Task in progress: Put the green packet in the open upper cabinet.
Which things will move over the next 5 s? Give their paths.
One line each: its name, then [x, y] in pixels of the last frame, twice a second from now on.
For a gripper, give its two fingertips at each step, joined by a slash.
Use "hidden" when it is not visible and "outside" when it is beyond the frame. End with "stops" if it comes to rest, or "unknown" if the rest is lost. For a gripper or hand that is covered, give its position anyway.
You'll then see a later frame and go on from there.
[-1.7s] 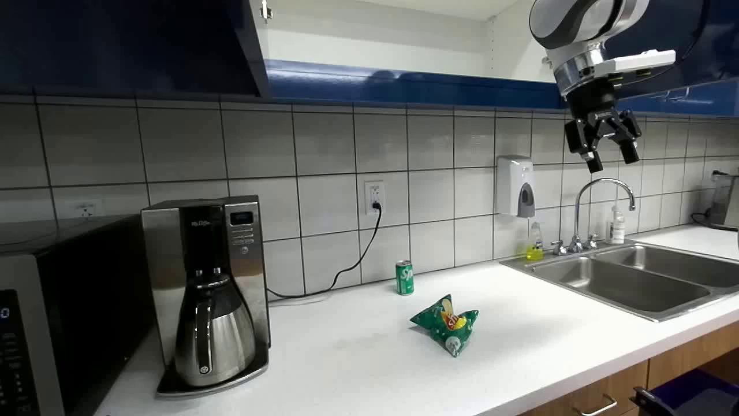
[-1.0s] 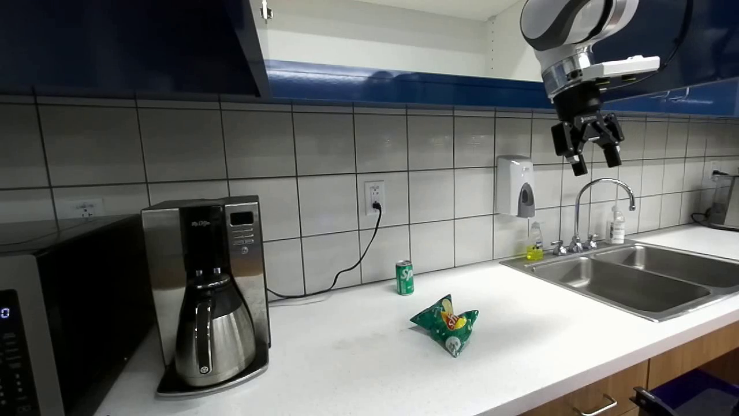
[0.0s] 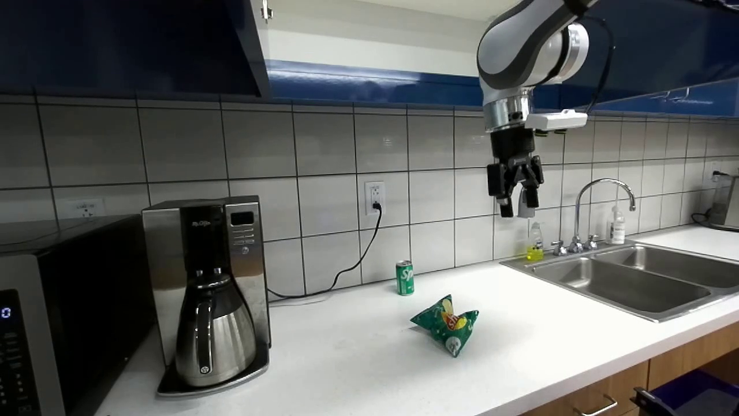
gripper: [531, 207]/[510, 216] [512, 235]/[492, 247] [501, 255]/[482, 268] [500, 254]/[482, 267] [495, 257]/[476, 270] [480, 276]/[462, 290] [472, 293]/[454, 308] [462, 302]/[445, 318] [458, 310]/[442, 327] [455, 313]/[439, 330] [450, 321]/[440, 332]

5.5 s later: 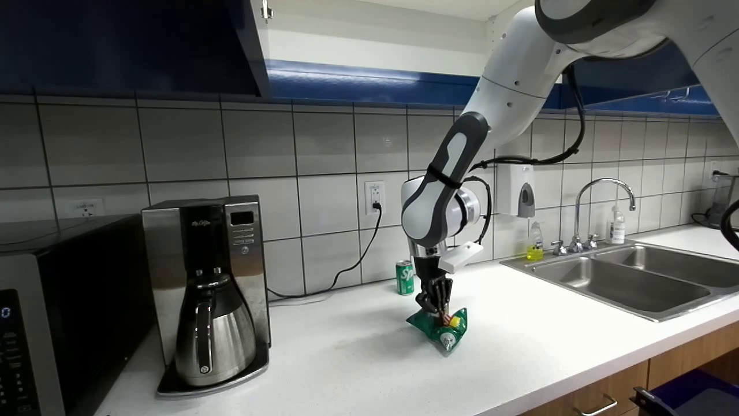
green snack packet: [440, 325] [438, 321] [435, 310] [446, 308] [461, 304] [474, 272] [480, 218] [483, 153] [480, 94] [472, 58] [462, 45]
gripper: [441, 323]/[440, 325] [439, 320]/[439, 320] [437, 309]/[436, 309] [444, 303]/[444, 303] [464, 302]/[464, 302] [480, 274]/[479, 275] [486, 215]/[485, 215] [489, 149]/[489, 149] [485, 89]/[485, 89] [481, 45]/[481, 45] [475, 19]/[475, 19]

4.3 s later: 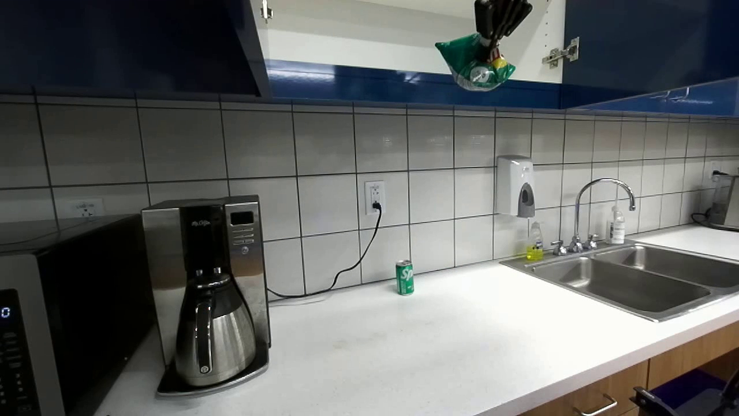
green snack packet: [476, 62] [465, 50] [455, 37] [444, 30] [432, 47] [423, 57] [418, 62] [417, 64] stops
gripper: [482, 59]/[482, 59] [478, 25]/[477, 25] [465, 18]/[465, 18] [445, 29]/[444, 29] [432, 46]/[431, 46] [424, 55]/[424, 55] [419, 61]/[418, 61] [423, 62]/[413, 62] [435, 54]/[409, 55] [442, 49]/[414, 49] [455, 45]/[425, 44]

